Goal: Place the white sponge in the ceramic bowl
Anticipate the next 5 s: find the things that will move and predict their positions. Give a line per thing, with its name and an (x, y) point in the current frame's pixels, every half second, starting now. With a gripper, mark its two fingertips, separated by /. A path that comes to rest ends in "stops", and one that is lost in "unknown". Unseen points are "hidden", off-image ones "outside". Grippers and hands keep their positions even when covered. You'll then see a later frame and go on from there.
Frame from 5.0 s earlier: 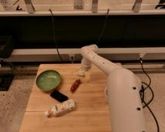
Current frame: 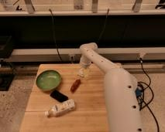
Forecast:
white sponge: (81, 73) (80, 73) (79, 73) (77, 73) (76, 73) (74, 73) (73, 73) (71, 73) (70, 73) (68, 73) (67, 73)
robot's right gripper: (85, 79)/(80, 68) (85, 79)/(80, 68) (85, 79)/(80, 68) (85, 79)/(81, 69) (85, 78)/(81, 70) (81, 74)/(80, 72) (79, 75)/(76, 70) (78, 73)/(76, 71) (74, 72)/(73, 71) (71, 72)/(70, 71) (68, 72)/(68, 72)

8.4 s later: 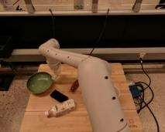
white sponge: (55, 76) (54, 76) (53, 77) (53, 75) (51, 75) (44, 76) (40, 79) (38, 82) (38, 83) (38, 84) (40, 85)
robot's right gripper: (58, 76)/(57, 75) (57, 76)/(56, 76) (56, 76)/(55, 76) (57, 75)/(56, 74) (55, 74)/(54, 74) (48, 75)/(47, 75) (44, 78)/(43, 77) (41, 80)/(40, 80) (42, 82)/(40, 82) (47, 84)/(35, 81) (49, 85)/(33, 80)

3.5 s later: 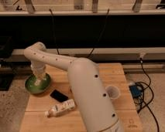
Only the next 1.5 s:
white sponge: (38, 82) (38, 83) (38, 84) (40, 85)
robot's right gripper: (41, 80)/(40, 80) (42, 82)/(40, 82) (47, 84)/(35, 81) (49, 85)/(33, 80)

